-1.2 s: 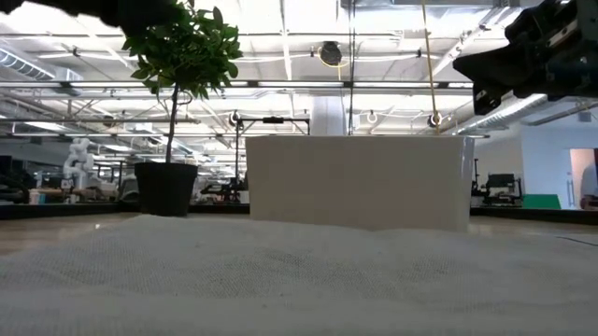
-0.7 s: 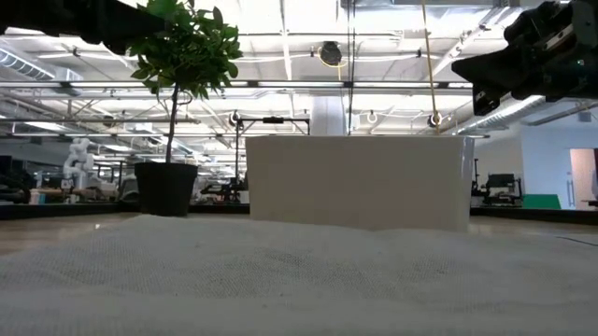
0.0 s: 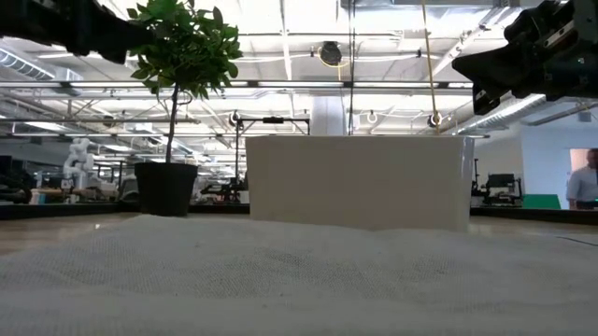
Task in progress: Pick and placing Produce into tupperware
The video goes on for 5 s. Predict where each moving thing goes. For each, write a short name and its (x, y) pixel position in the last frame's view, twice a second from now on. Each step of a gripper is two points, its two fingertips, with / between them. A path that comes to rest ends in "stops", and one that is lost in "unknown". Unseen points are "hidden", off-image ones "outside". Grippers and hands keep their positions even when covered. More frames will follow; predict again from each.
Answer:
robot's left gripper: (154, 37)/(154, 37) (163, 80)/(163, 80) (145, 61)/(145, 61) (138, 64)/(138, 64) stops

